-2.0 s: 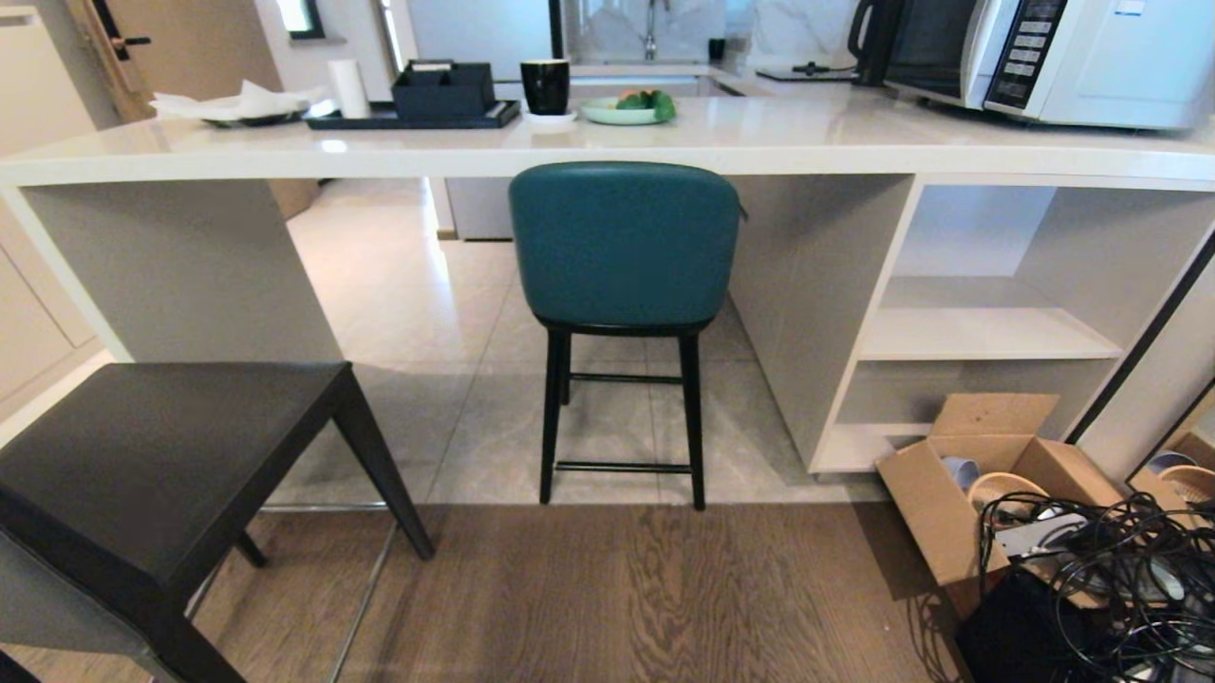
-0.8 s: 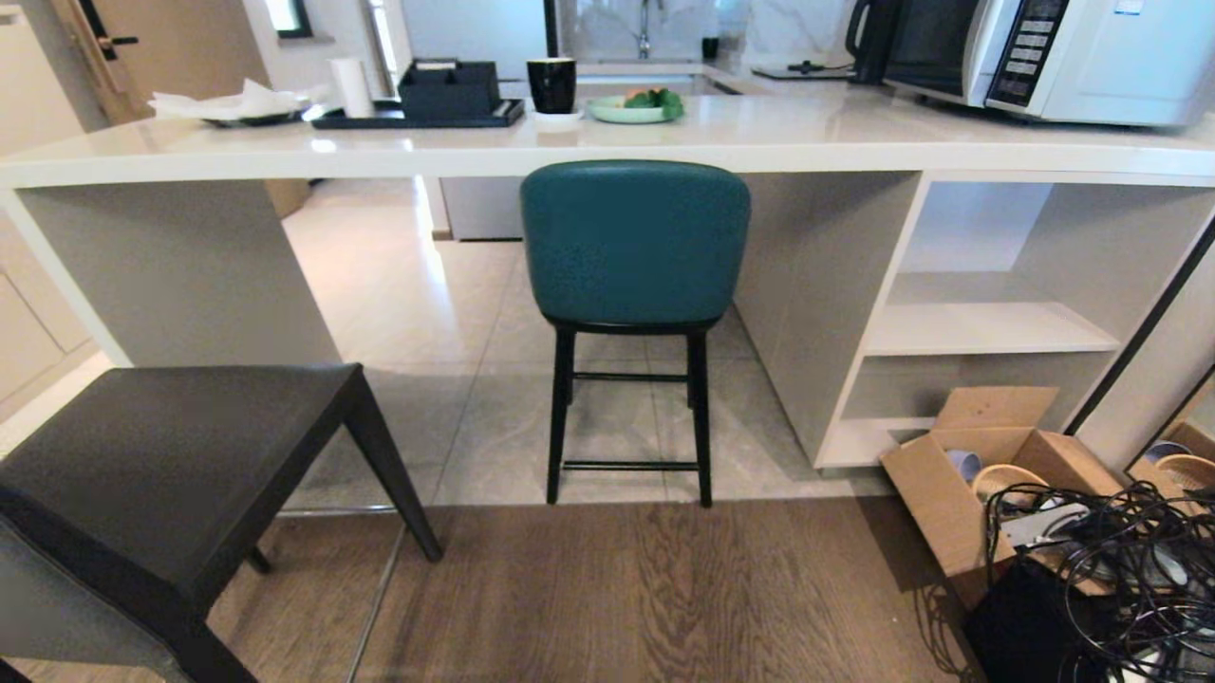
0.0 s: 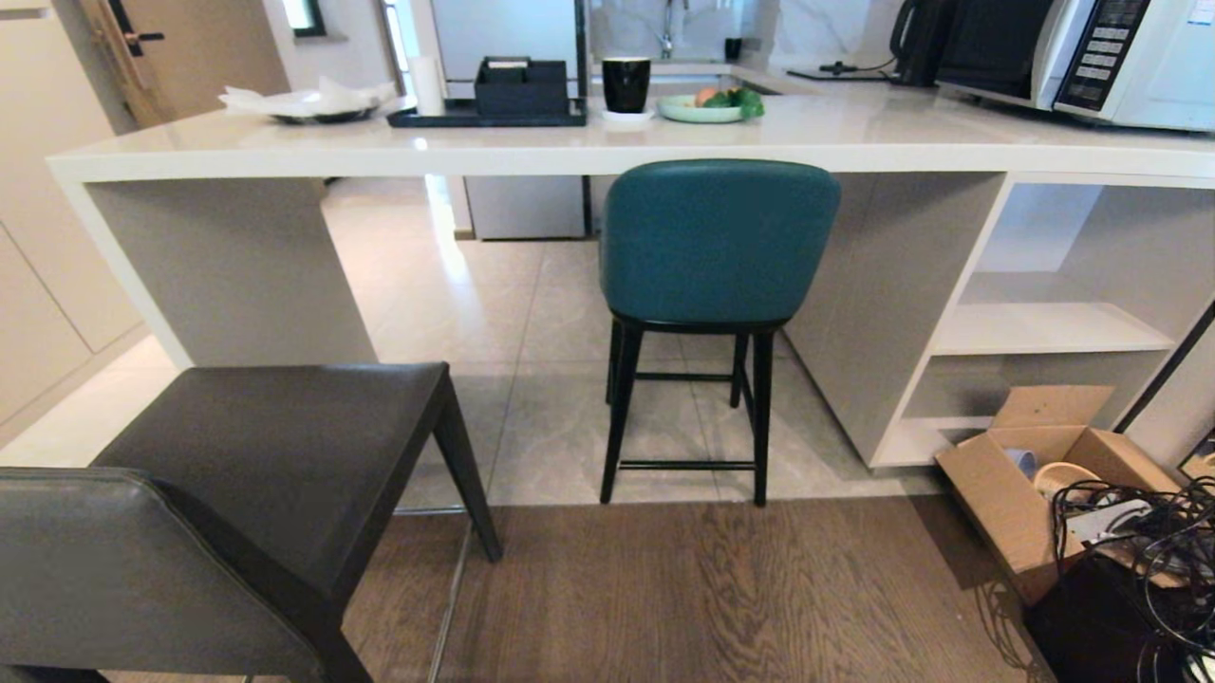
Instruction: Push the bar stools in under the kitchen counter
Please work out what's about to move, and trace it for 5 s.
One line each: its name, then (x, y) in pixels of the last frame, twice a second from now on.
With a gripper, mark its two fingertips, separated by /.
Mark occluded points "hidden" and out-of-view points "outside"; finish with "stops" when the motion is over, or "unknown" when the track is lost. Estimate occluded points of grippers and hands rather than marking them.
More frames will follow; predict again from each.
gray leather bar stool: (216, 537) (231, 517) (268, 517) (307, 519) (346, 520) (430, 520) (513, 519) (549, 518) stops
robot's left gripper: outside outside outside outside outside outside outside outside (73, 580)/(77, 581) (281, 468)/(285, 468) (331, 466)/(334, 467)
robot's right gripper: outside outside outside outside outside outside outside outside outside (961, 419)/(963, 418) (843, 479)/(845, 478)

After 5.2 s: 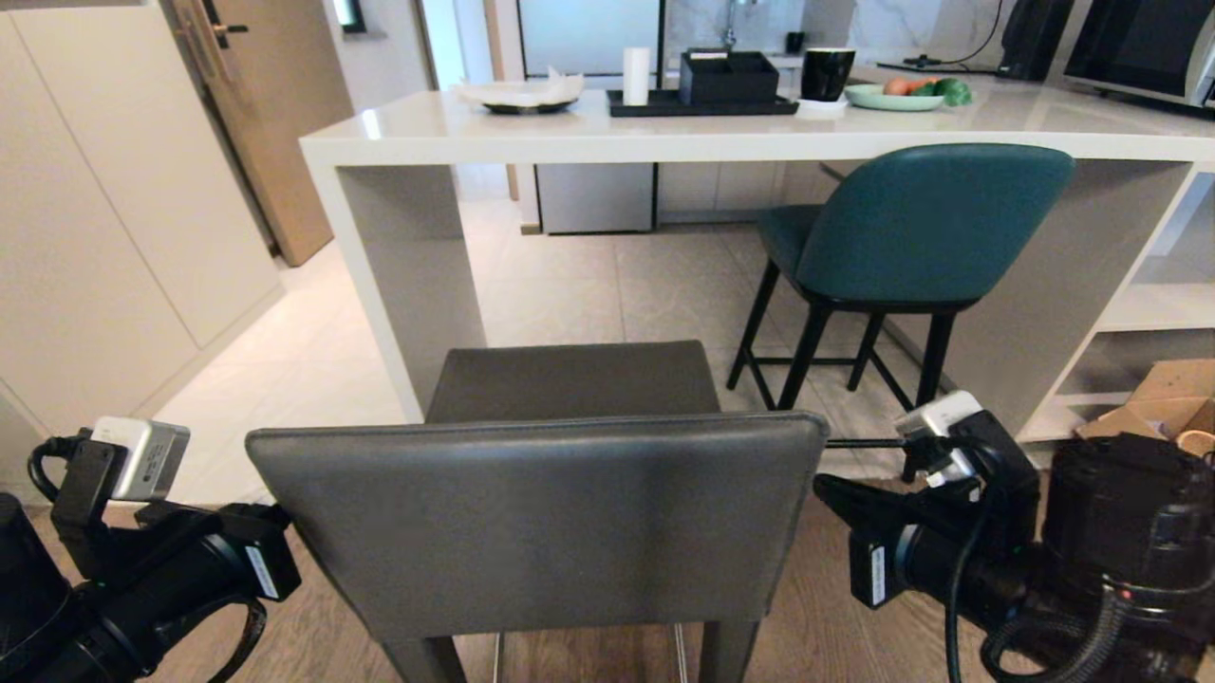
gray leather bar stool: (552, 518) (557, 511) (565, 499) (584, 488) (580, 476) (579, 464) (571, 454) (570, 446) (571, 425) (576, 423) (585, 430)
robot's left gripper: (341, 466)/(344, 467) (381, 465)/(383, 465) (415, 434)/(418, 435) (442, 413)/(444, 414) (451, 402)/(453, 402) (453, 379)/(455, 379) (460, 383)/(462, 383) (459, 375)/(461, 376) (463, 347)/(465, 348) (470, 374)/(472, 374) (469, 419)/(472, 420)
robot's right gripper: (820, 461)/(821, 460) (760, 427)/(762, 427) (738, 406)/(739, 406) (756, 411)/(758, 410) (742, 380)/(744, 379) (723, 383)/(724, 382) (713, 361)/(714, 361) (703, 357)/(704, 357) (706, 356)/(707, 356) (712, 358)/(714, 358) (726, 363)/(727, 362)

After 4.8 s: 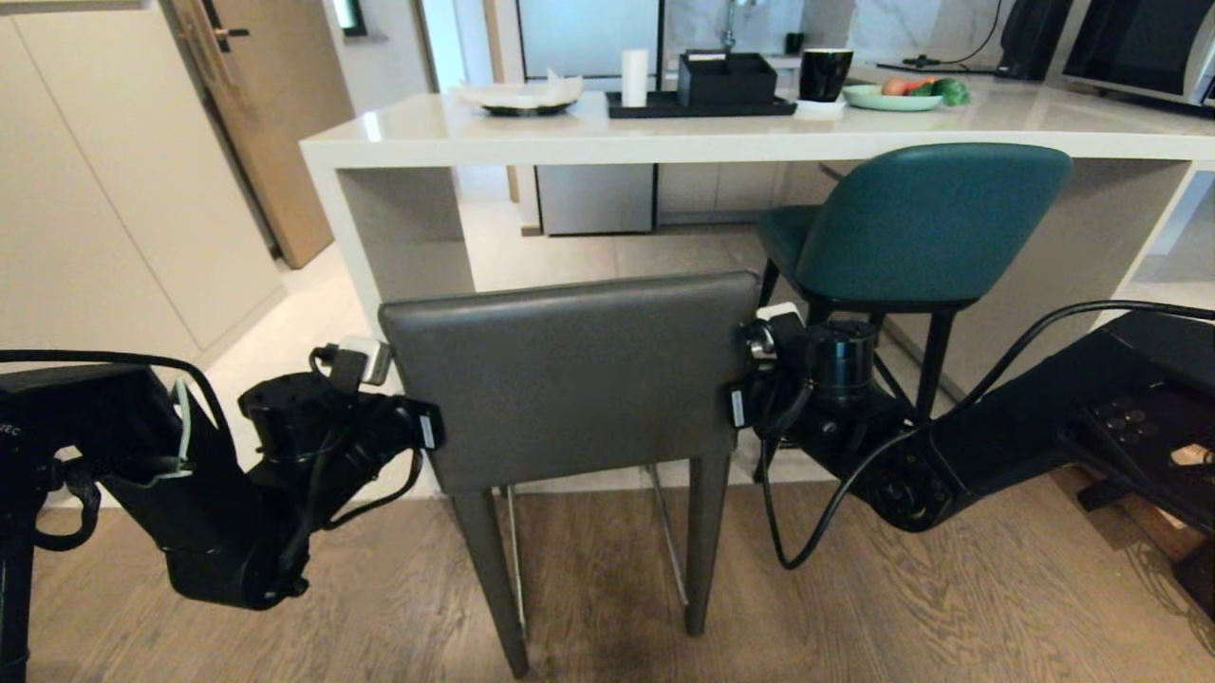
gray leather bar stool: (577, 431) (597, 430) (615, 429) (618, 428) (621, 427) (623, 427) (619, 428) (612, 428) stops
robot's left gripper: (465, 402)/(468, 403) (491, 431)/(493, 431) (500, 432)/(502, 433) (510, 428)/(512, 429) (499, 446)/(501, 446) (480, 428)/(482, 429) (494, 418)/(497, 419) (486, 410)/(488, 410) (491, 385)/(493, 385) (480, 382)/(482, 382) (470, 376)/(472, 376)
robot's right gripper: (714, 361)/(716, 361) (758, 359)/(759, 359) (785, 355)/(787, 355) (810, 352)/(811, 352) (817, 348)/(819, 348) (809, 309)/(810, 308) (765, 291)/(766, 290) (735, 314)/(736, 313) (740, 326)/(741, 325) (754, 322)/(755, 322) (795, 315)/(796, 315)

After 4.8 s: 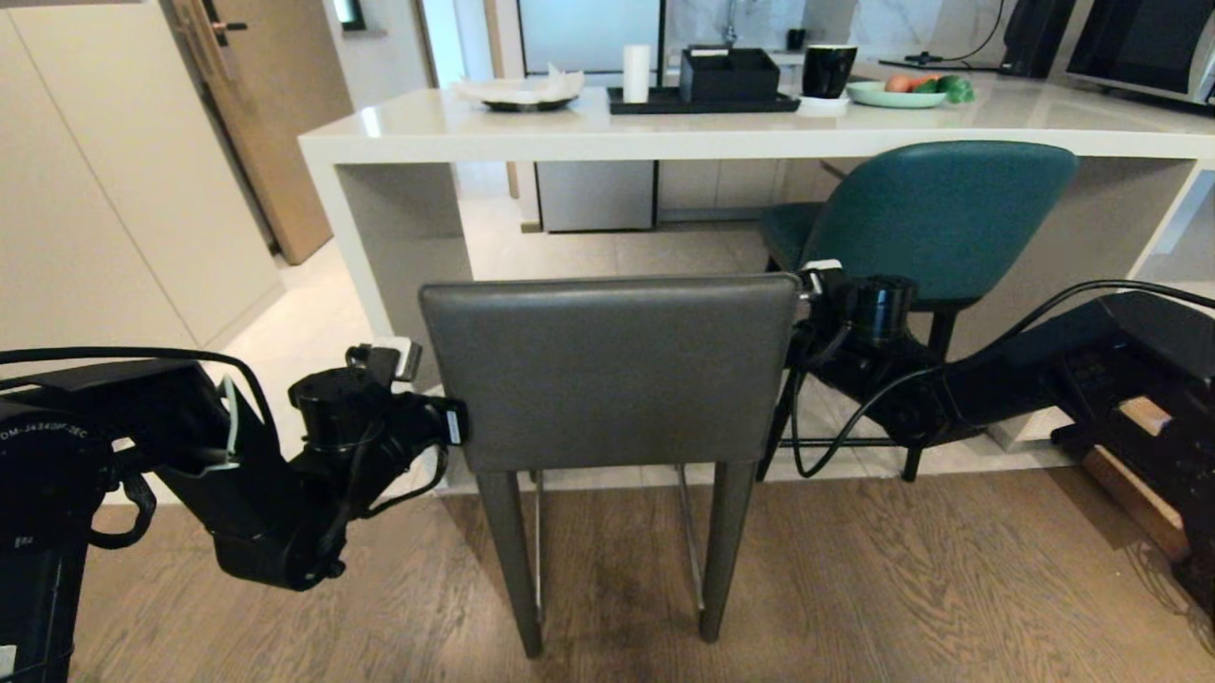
robot's left gripper: (471, 375)/(474, 376) (467, 381)/(469, 381) (464, 374)/(466, 374) (465, 372)/(468, 373) (467, 372)/(469, 372) (467, 370)/(470, 371) (466, 368)/(468, 368) (439, 377)/(441, 377) (354, 400)/(357, 401) (204, 425)/(208, 425) outside
robot's right gripper: (776, 306)/(777, 306) (802, 339)/(803, 339) (779, 319)/(781, 319) (775, 324)/(776, 324) (774, 324)/(776, 324) (773, 328)/(774, 328) (763, 325)/(765, 324) (790, 319)/(791, 319) (910, 311)/(912, 311) outside outside

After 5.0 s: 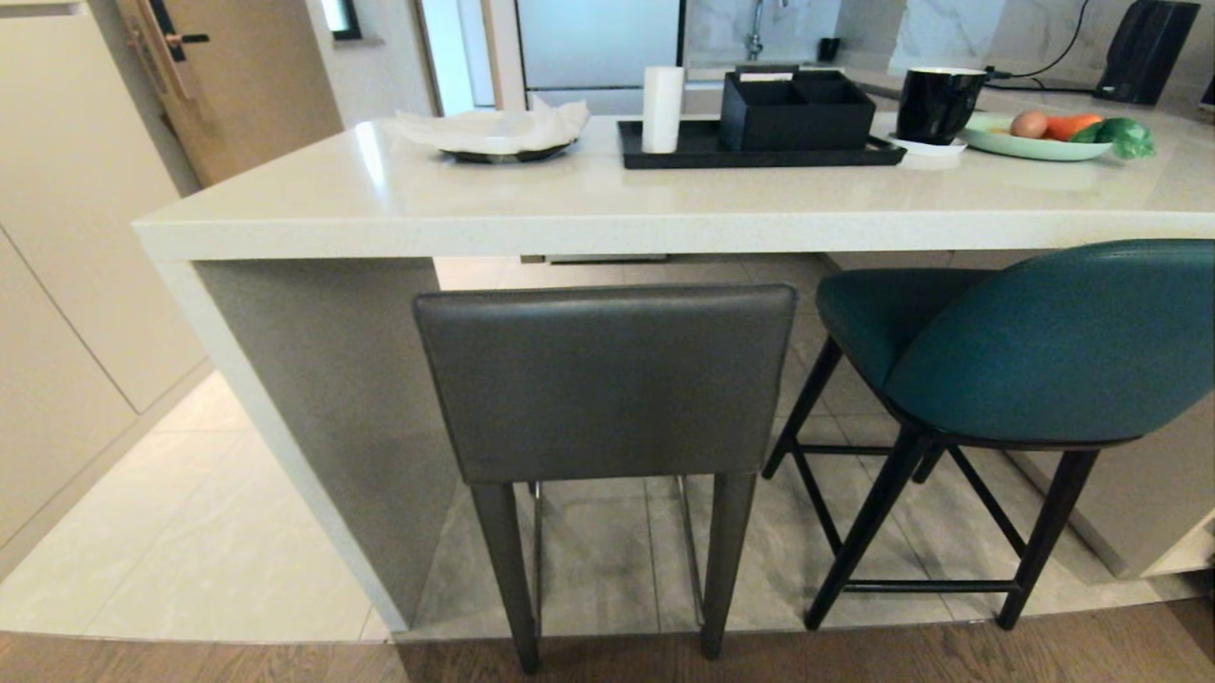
gray leather bar stool: (607, 433) (607, 433) (607, 433) (607, 433) (607, 433) (607, 433) (606, 400) (606, 400) (540, 400) (470, 402) (428, 408)

